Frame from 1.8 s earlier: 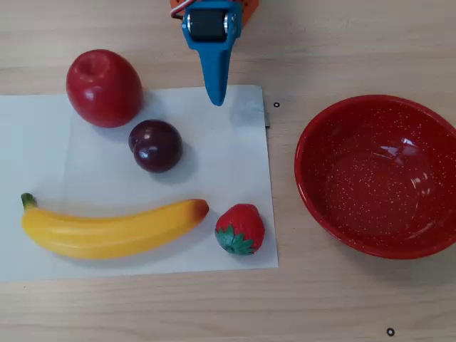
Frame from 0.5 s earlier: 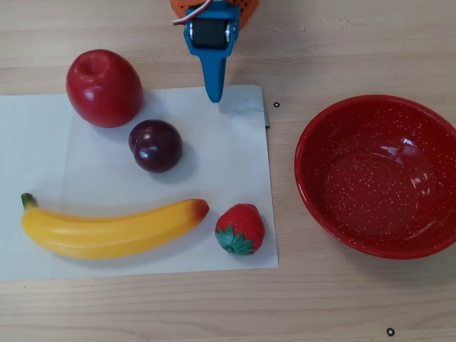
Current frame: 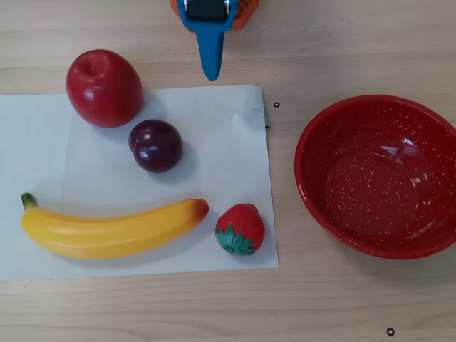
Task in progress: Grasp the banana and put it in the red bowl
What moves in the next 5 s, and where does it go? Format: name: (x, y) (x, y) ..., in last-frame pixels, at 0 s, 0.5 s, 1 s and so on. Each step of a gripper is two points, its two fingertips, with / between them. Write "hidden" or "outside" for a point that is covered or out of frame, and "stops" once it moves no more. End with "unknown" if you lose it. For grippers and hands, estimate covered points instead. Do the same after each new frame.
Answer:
yellow banana: (113, 232) (113, 232) (113, 232) (113, 232) (113, 232) (113, 232) (113, 232) (113, 232) (113, 232) (113, 220) (110, 209)
blue robot gripper: (212, 79)/(212, 76) (190, 81)/(193, 78) (157, 103)/(162, 98) (121, 157)/(126, 144) (107, 209)/(115, 171) (104, 247)/(113, 189) (108, 267)/(114, 200) (118, 281)/(120, 209) (116, 278)/(119, 209) (118, 256)/(119, 209) (112, 247)/(115, 200)

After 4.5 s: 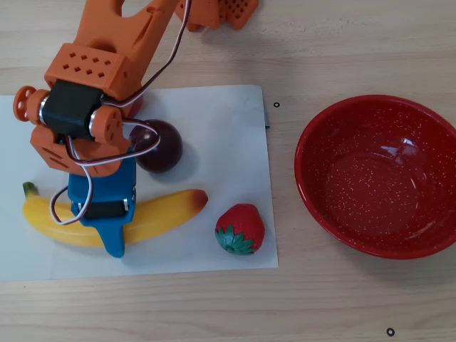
yellow banana: (113, 220) (110, 209) (107, 198) (105, 187) (145, 134) (218, 128) (300, 134) (381, 140) (395, 154) (405, 164) (398, 160)
blue robot gripper: (118, 256)/(119, 209) (112, 247)/(115, 200) (106, 238)/(112, 190) (100, 228)/(108, 181) (145, 176)/(149, 129) (231, 163)/(222, 123) (326, 161)/(302, 127) (421, 159)/(383, 132) (419, 147)/(386, 123) (408, 126)/(384, 107) (352, 70)/(347, 65)

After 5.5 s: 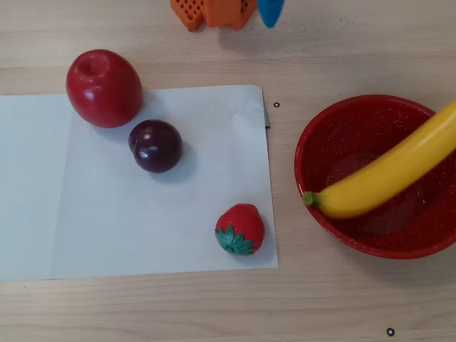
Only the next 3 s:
yellow banana: (396, 167) (399, 157) stops
blue robot gripper: (270, 27)/(269, 22) (226, 61)/(226, 54) (216, 98)/(216, 91) (212, 111)/(212, 104) (211, 107)/(211, 101) stops

